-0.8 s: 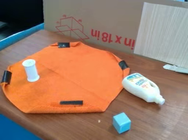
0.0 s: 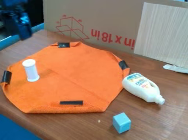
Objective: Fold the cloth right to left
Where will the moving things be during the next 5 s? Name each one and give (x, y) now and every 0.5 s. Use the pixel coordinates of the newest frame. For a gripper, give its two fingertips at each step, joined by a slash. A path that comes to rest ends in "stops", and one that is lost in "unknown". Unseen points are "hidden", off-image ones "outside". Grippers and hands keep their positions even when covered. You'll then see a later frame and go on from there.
orange cloth: (66, 78) (66, 78) (66, 78) (66, 78) (66, 78) (66, 78) (66, 78) (64, 78) (59, 78) (51, 77) (43, 77)
black robot gripper: (12, 35)/(25, 39) (44, 44)/(61, 49) (73, 51)/(94, 54) (88, 55)/(109, 58) (103, 59)/(124, 62) (114, 64)/(136, 66) (112, 67)/(129, 68) (112, 66)/(120, 67) (99, 51)/(104, 52) (66, 48)/(70, 50) (33, 45)/(37, 48)

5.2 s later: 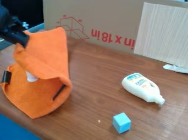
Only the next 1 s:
orange cloth: (40, 75) (33, 78) (35, 81)
black robot gripper: (22, 46)/(25, 48) (5, 53)/(8, 56) (0, 57)/(5, 61)

